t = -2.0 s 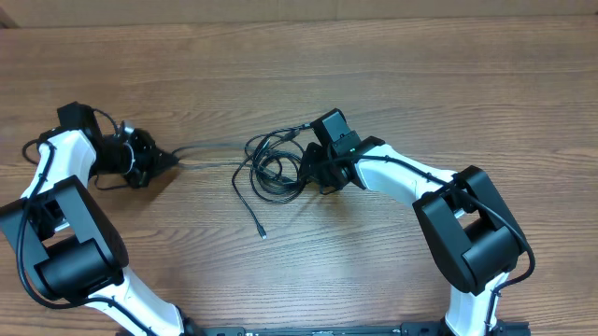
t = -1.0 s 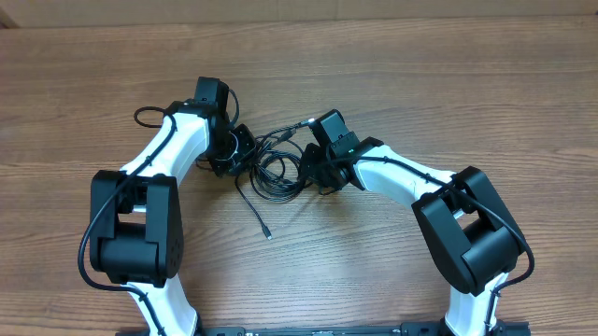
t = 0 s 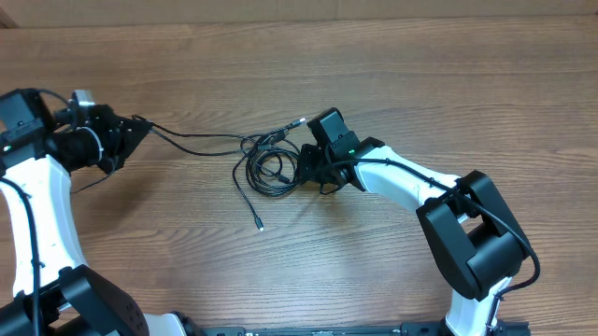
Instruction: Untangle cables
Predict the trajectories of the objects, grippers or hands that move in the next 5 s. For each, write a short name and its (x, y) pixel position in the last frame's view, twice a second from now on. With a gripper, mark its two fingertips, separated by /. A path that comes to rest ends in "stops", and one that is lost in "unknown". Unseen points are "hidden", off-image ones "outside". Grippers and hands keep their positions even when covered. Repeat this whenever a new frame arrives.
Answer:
black cable with slim plugs: (229, 151) (224, 173) (227, 185) (230, 184) (232, 182) (234, 185) (237, 188) (236, 189) (234, 189) (231, 188) (229, 187)
black coiled cable: (267, 175) (268, 175) (268, 175) (268, 175) (268, 175) (268, 175) (268, 176) (268, 179) (264, 179) (259, 175) (254, 172)
robot's left gripper: (149, 126)/(149, 126) (133, 176)/(144, 158) (216, 155)/(218, 154) (245, 159)/(254, 154) (247, 143)/(247, 143) (203, 151)/(214, 146) (245, 154)/(247, 153) (250, 182)/(250, 182) (268, 162)/(289, 159) (283, 169)/(284, 169) (259, 144)/(289, 151)
robot's right gripper: (301, 176)/(301, 176) (303, 175)/(303, 175) (303, 175)/(303, 175) (303, 175)/(303, 175) (303, 176)/(303, 176) (303, 176)/(303, 176) (303, 177)/(303, 177) (305, 170)/(312, 172) (342, 161)/(379, 180) (371, 156)/(406, 178) (335, 163)/(371, 183)

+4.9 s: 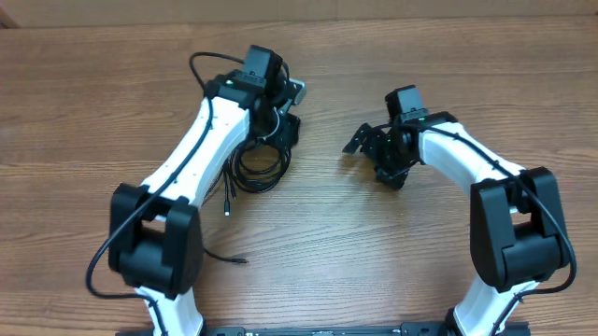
black cable with silver USB plug: (259, 161) (259, 161) (257, 163) (259, 161) (265, 150) (258, 147) (239, 155) (224, 164) stops
black coiled cable: (254, 172) (254, 172) (254, 173) (257, 173) (269, 171) stops
robot's left gripper: (275, 134)/(295, 141) (256, 155)/(281, 161) (281, 171)/(282, 172) (283, 138)/(283, 139) (267, 105)/(267, 105) (277, 101)/(277, 101) (180, 133)/(180, 133) (194, 144)/(198, 142) (202, 151)/(236, 142) (247, 146)/(247, 146) (227, 173)/(238, 173)
robot's right gripper: (344, 159)/(378, 181) (329, 164)/(365, 183) (329, 164)/(365, 183) (307, 169)/(341, 183) (278, 172)/(314, 180) (303, 165)/(336, 174) stops

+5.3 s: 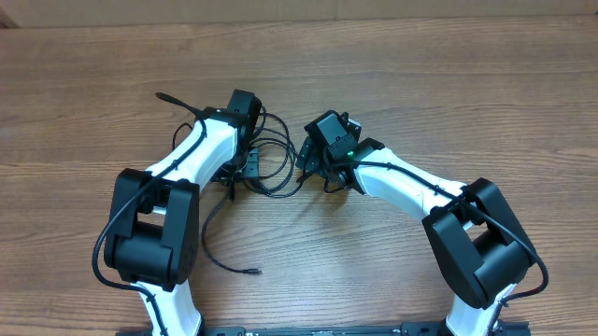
black cable with slim plugs: (237, 187) (227, 147) (217, 133) (200, 133) (202, 133) (200, 163) (193, 210) stops
black cable with silver USB plug: (230, 159) (230, 163) (224, 168) (221, 175) (221, 176) (222, 175) (225, 175) (226, 180) (226, 180) (228, 177) (228, 175)
black coiled cable: (268, 166) (267, 169) (263, 172) (264, 178) (263, 178) (264, 179) (266, 179) (267, 178) (267, 178) (271, 176) (273, 175)
robot's left gripper: (232, 176)/(233, 176) (236, 111)/(236, 111) (191, 93)/(191, 93) (162, 99)/(163, 99) (175, 92)/(176, 92) (175, 96)/(176, 96) (192, 101)/(193, 101) (233, 180)/(241, 180) (227, 166)/(249, 166) (237, 166)/(237, 166) (210, 140)/(237, 137)
robot's right gripper: (304, 164)/(337, 174) (304, 164)/(337, 174) (304, 164)/(337, 174) (302, 171)/(336, 178) (294, 165)/(308, 167) (285, 170)/(292, 172) (287, 153)/(312, 161) (301, 166)/(338, 176) (305, 165)/(344, 175) stops

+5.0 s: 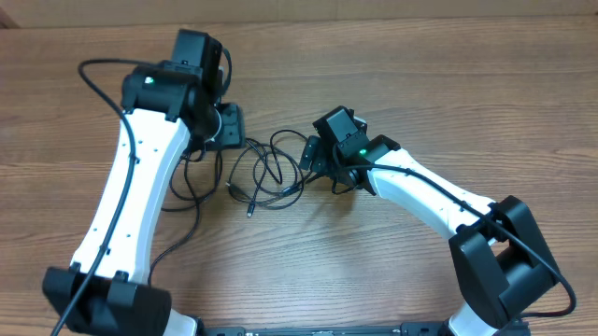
black cable with silver USB plug: (228, 175) (228, 175) (228, 175) (228, 175) (228, 172) (228, 168) (222, 164) (214, 162) stops
black coiled cable: (273, 175) (273, 175) (273, 175) (273, 175) (273, 175) (273, 175) (254, 186) (244, 197) stops
robot's left gripper: (210, 140)/(237, 137) (237, 186)/(247, 178) (238, 191)/(246, 185) (238, 195)/(248, 187) (239, 194)/(246, 188) (244, 194)/(244, 194) (228, 114)/(228, 114) (193, 82)/(193, 82) (183, 89)/(183, 89) (215, 91)/(215, 91) (229, 98)/(229, 98)
robot's right gripper: (306, 164)/(345, 174) (306, 164)/(345, 174) (306, 164)/(345, 174) (306, 164)/(345, 173) (306, 163)/(345, 173) (305, 163)/(345, 173) (305, 163)/(345, 173) (302, 165)/(343, 175) (253, 188)/(284, 176) (248, 157)/(268, 151) (241, 119)/(255, 116)

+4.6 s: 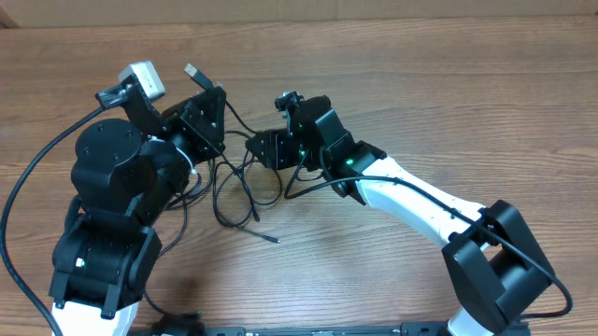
black cable with slim plugs: (184, 215) (184, 215) (184, 215) (184, 215) (184, 215) (184, 215) (184, 215) (184, 215) (182, 212) (176, 209) (174, 207)
black cable with silver USB plug: (213, 159) (213, 161) (216, 169) (217, 174) (217, 175) (217, 175) (217, 175) (217, 175) (215, 173) (211, 171) (209, 170)
robot's left gripper: (219, 92)/(219, 92) (229, 99)/(230, 99) (213, 124)/(214, 124) (244, 175)/(246, 175) (221, 182)/(239, 180) (208, 185)/(210, 185) (218, 165)/(225, 163) (219, 160)/(232, 160) (208, 162)/(224, 155) (207, 184)/(215, 182) (196, 178)/(209, 175)
robot's right gripper: (248, 151)/(265, 146) (241, 109)/(255, 106) (288, 182)/(309, 180) (303, 181)/(326, 179) stops

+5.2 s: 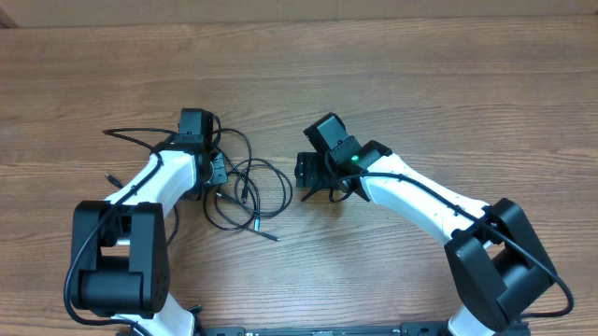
black cable with slim plugs: (174, 207) (183, 96) (128, 93) (64, 155) (44, 175) (39, 170) stops
black cable with silver USB plug: (208, 169) (213, 150) (215, 143) stops
robot's left gripper: (205, 178)/(205, 178) (187, 66)/(187, 66) (111, 30)/(111, 30) (4, 31)/(4, 31) (42, 130)/(42, 130) (38, 164)/(57, 152) (92, 106)/(92, 105) (229, 156)/(250, 151) (260, 170)/(283, 170) (211, 176)/(244, 168) (209, 161)/(239, 149)
robot's right gripper: (300, 180)/(330, 178) (305, 178)/(330, 176) (306, 178)/(331, 176) (298, 178)/(340, 175) (297, 177)/(339, 174) (296, 175)/(338, 172) (295, 175)/(338, 172) (366, 155)/(405, 174) (401, 159)/(435, 185) stops

